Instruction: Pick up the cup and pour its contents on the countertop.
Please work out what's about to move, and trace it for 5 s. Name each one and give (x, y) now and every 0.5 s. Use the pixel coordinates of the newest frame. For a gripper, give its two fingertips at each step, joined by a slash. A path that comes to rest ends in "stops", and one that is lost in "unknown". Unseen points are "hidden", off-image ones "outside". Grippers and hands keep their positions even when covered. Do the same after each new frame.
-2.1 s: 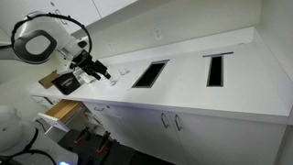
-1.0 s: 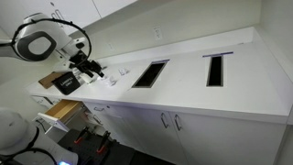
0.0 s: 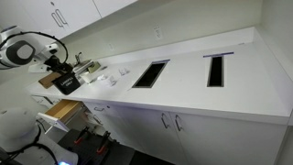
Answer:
white paper cup: (87, 77) (87, 77) (87, 77) (87, 77) (87, 77) (87, 77) (87, 77) (87, 77) (85, 76) (84, 73) (88, 71)
gripper: (74, 74)/(65, 75) (76, 74)/(67, 73) (80, 70)/(73, 69) (83, 68)/(76, 67) (86, 70)/(80, 69) (88, 75)/(82, 75) (91, 75)/(87, 75) (91, 75)/(89, 75) (88, 75)/(88, 75) (85, 70)/(85, 70) (90, 66)/(90, 66)

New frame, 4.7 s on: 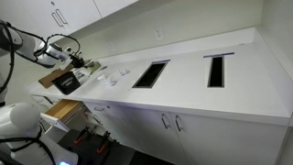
white paper cup: (85, 71) (90, 70) (92, 71) (94, 69) (93, 62) (93, 59) (95, 60) (92, 61) (90, 62) (88, 63) (87, 66)
gripper: (87, 68)/(87, 68) (91, 66)/(91, 66) (91, 67)/(91, 67) (91, 66)/(91, 67) (90, 61)/(90, 61) (89, 59)/(89, 59) (91, 61)/(91, 61) (89, 58)/(90, 58) (87, 57)/(87, 57) (87, 60)/(87, 60) (87, 64)/(87, 64)

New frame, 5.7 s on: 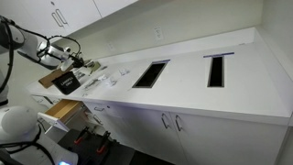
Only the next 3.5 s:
gripper: (87, 67)/(86, 67) (86, 71)/(86, 71) (86, 69)/(86, 69) (89, 70)/(89, 70) (90, 72)/(90, 72) (91, 71)/(89, 72) (90, 66)/(84, 67) (85, 60)/(79, 62)

